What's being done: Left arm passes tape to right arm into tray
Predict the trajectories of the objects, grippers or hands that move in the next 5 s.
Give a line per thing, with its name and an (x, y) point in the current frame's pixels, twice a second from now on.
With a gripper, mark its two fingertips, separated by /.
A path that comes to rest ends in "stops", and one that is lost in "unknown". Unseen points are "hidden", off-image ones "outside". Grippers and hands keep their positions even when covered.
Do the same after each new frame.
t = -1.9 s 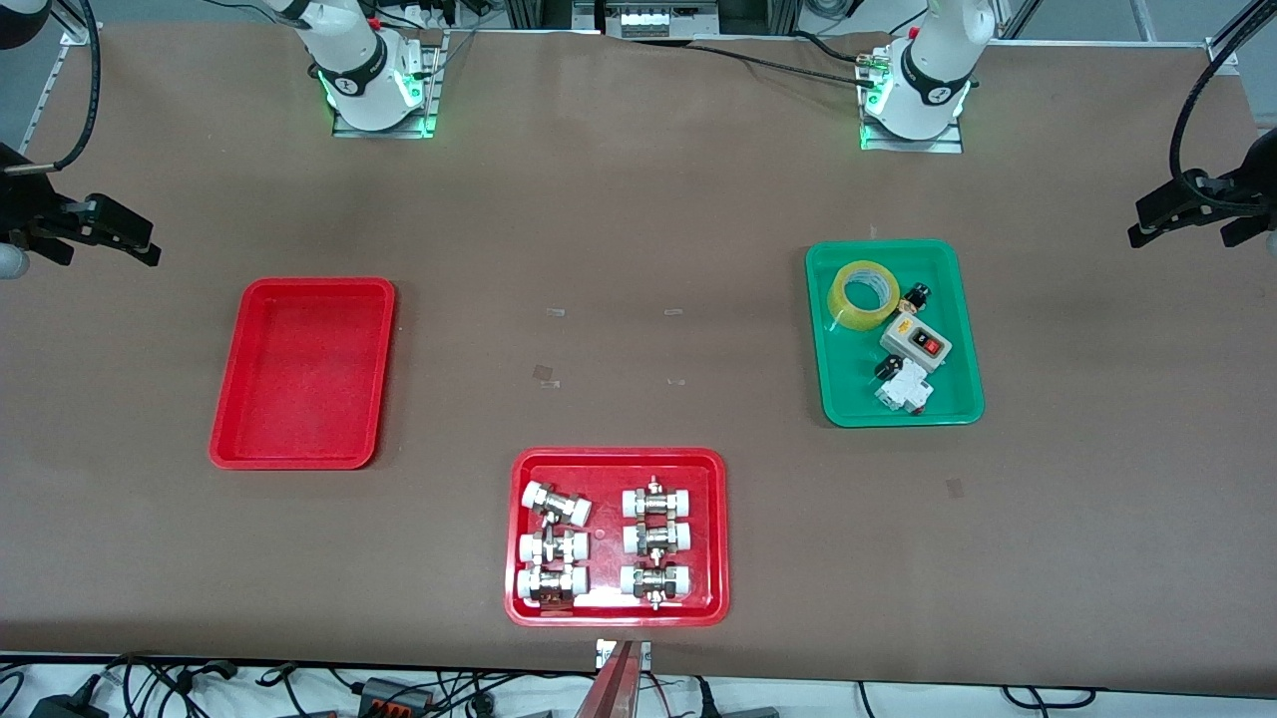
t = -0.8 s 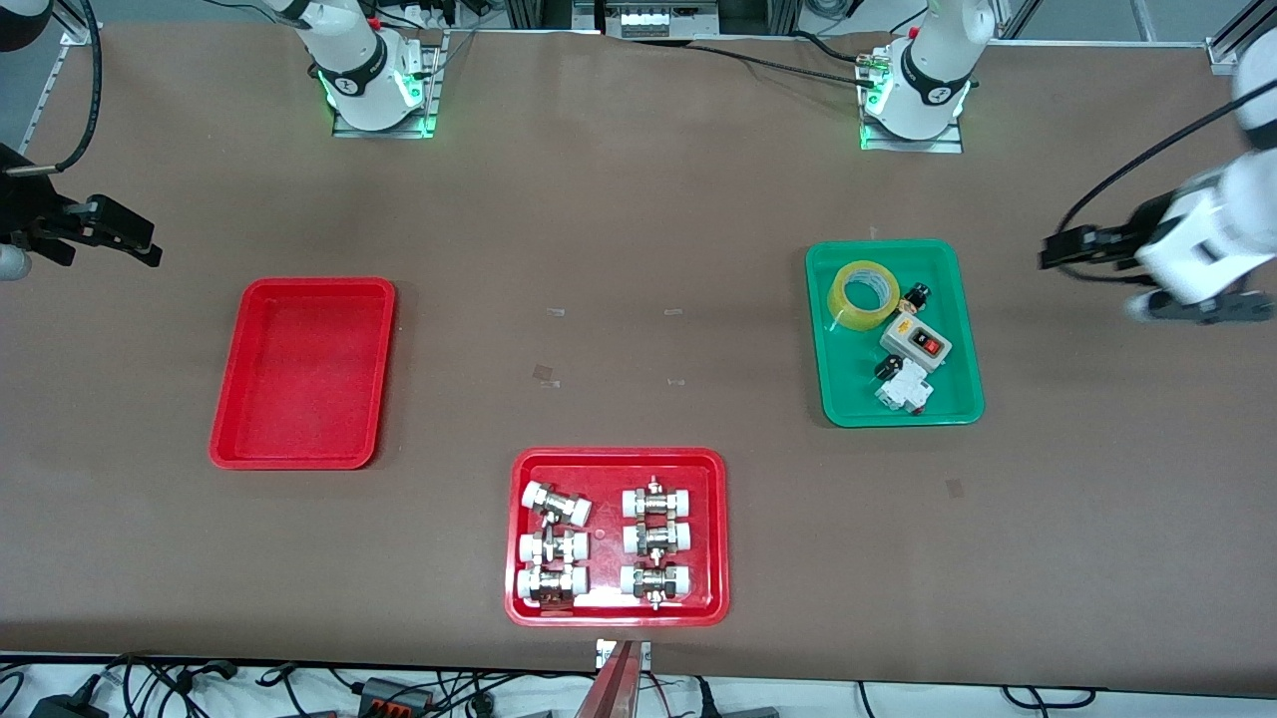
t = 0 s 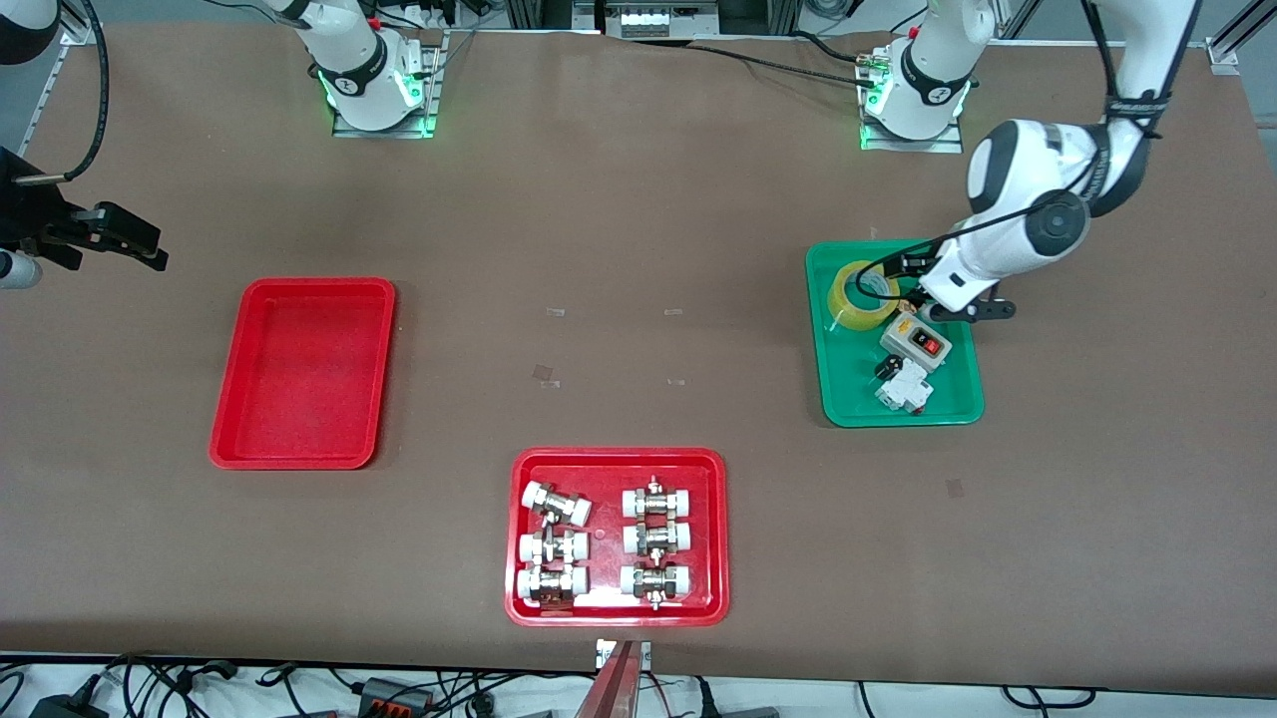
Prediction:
yellow tape roll: (864, 295) (864, 295) (864, 293) (865, 291) (868, 292) (872, 294) (878, 297) (856, 303) (790, 296) (718, 279) (653, 261)
robot's left gripper: (892, 274)/(943, 271) (872, 278)/(905, 274) (883, 278)/(893, 277) (883, 279)/(893, 277) (885, 281)/(895, 279) (890, 279)/(900, 277) (898, 283)/(908, 282) (876, 290)/(886, 288) (809, 283)/(819, 281) (734, 263)/(744, 261) (659, 243)/(669, 242)
robot's right gripper: (81, 262)/(160, 263) (81, 262)/(160, 264) (81, 262)/(160, 264) (80, 262)/(159, 264) (79, 262)/(158, 264) (79, 262)/(158, 264) (79, 262)/(158, 264) (79, 262)/(158, 264) (79, 262)/(158, 264) (79, 262)/(158, 264) (117, 276)/(192, 274)

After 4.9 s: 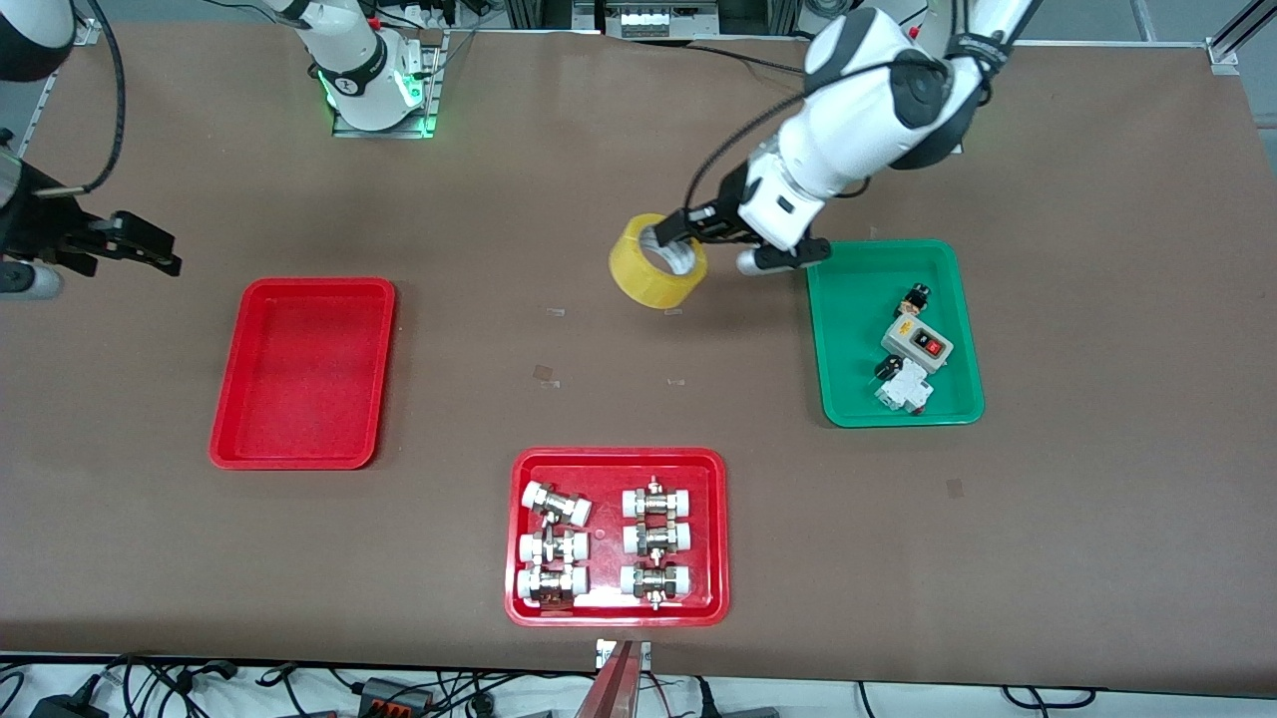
yellow tape roll: (658, 261) (628, 258) (597, 255) (574, 254) (570, 259) (563, 265) stops
robot's left gripper: (673, 246)/(683, 245) (620, 247)/(631, 245) (593, 233)/(603, 231) (590, 237)/(600, 235) (585, 244)/(596, 242) (579, 247)/(589, 245) stops
robot's right gripper: (99, 269)/(176, 269) (187, 288)/(257, 281) (296, 285)/(359, 265) (372, 274)/(423, 246) (454, 258)/(492, 224) (495, 276)/(531, 240) (502, 290)/(535, 252) (507, 293)/(540, 254) (518, 292)/(550, 254) (535, 285)/(553, 264) (532, 289)/(551, 268)

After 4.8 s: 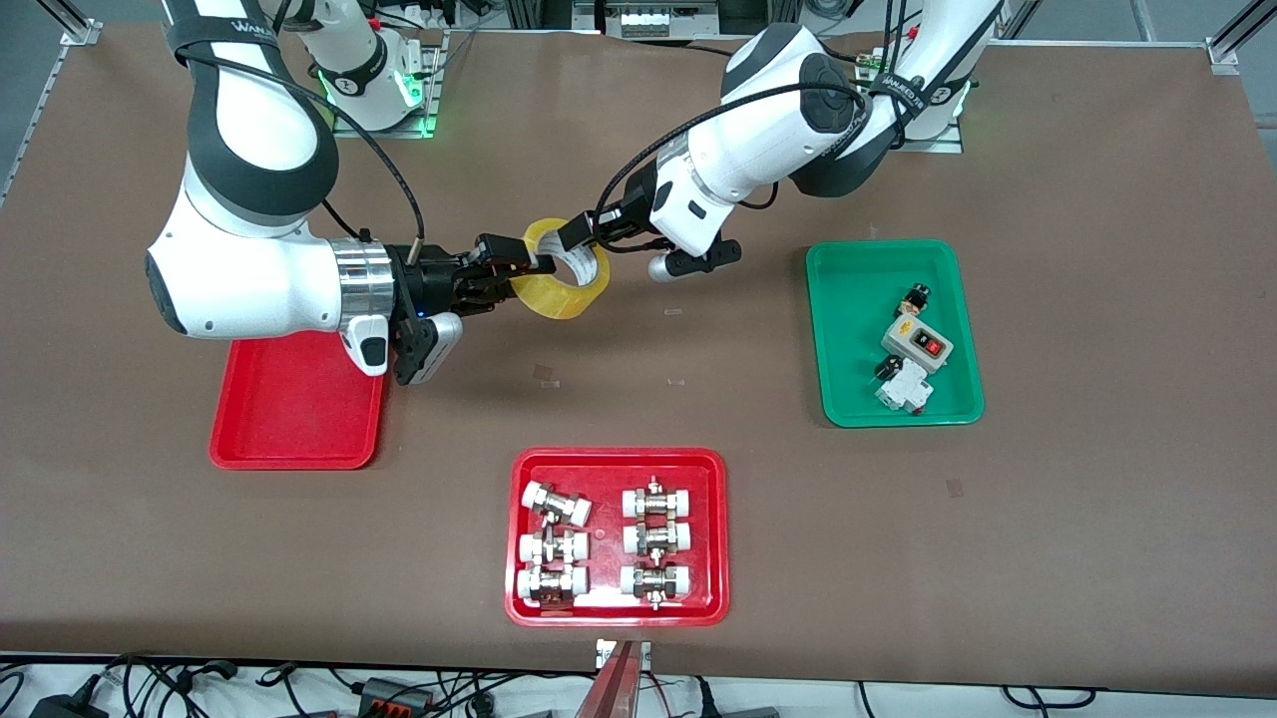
yellow tape roll: (559, 269) (559, 271) (559, 273) (479, 314) (398, 355) (315, 365) (311, 369) stops
robot's left gripper: (578, 246)/(587, 245) (577, 258)/(615, 249) (699, 289)/(753, 272) (812, 321)/(868, 297) (908, 310)/(971, 292) (1039, 264)/(1111, 256) (1108, 212)/(1186, 214) (1113, 208)/(1192, 210) (1158, 209)/(1246, 210) stops
robot's right gripper: (533, 286)/(552, 265) (533, 289)/(551, 268) (532, 290)/(550, 269) (492, 320)/(512, 304) (371, 365)/(392, 358) (286, 372)/(300, 370) (289, 374)/(298, 372) (289, 376)/(298, 372) (291, 374)/(299, 371) (286, 374)/(297, 370) (277, 375)/(295, 368)

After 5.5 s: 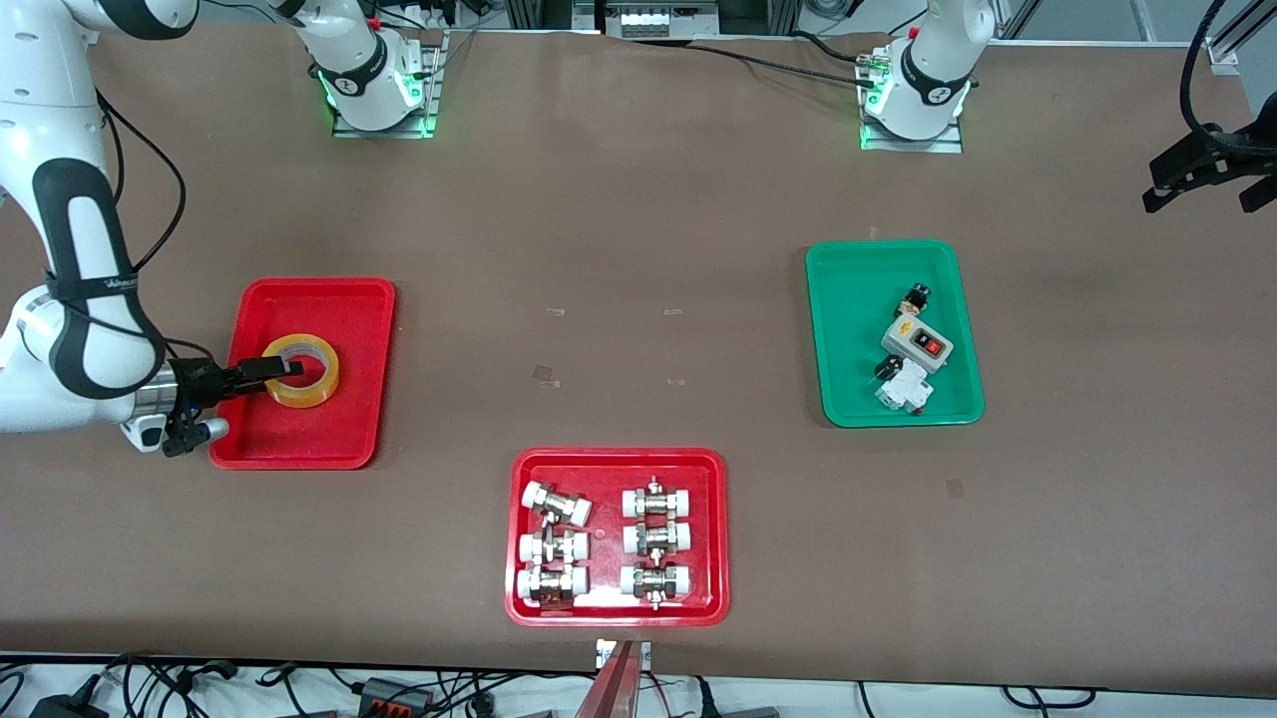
robot's left gripper: (1150, 205)/(1241, 204) (1151, 209)/(1242, 209) (1150, 213)/(1241, 213) (1151, 218)/(1242, 219) (1144, 233)/(1232, 236) (1138, 237)/(1226, 241) (1131, 232)/(1218, 236) (1133, 230)/(1220, 234) (1135, 229)/(1223, 234) stops
robot's right gripper: (268, 383)/(298, 368) (253, 387)/(289, 367) (223, 389)/(272, 377) (154, 360)/(220, 360) (74, 362)/(151, 366) (34, 337)/(120, 343) (68, 280)/(148, 285) (87, 257)/(164, 261) (85, 252)/(164, 255) stops

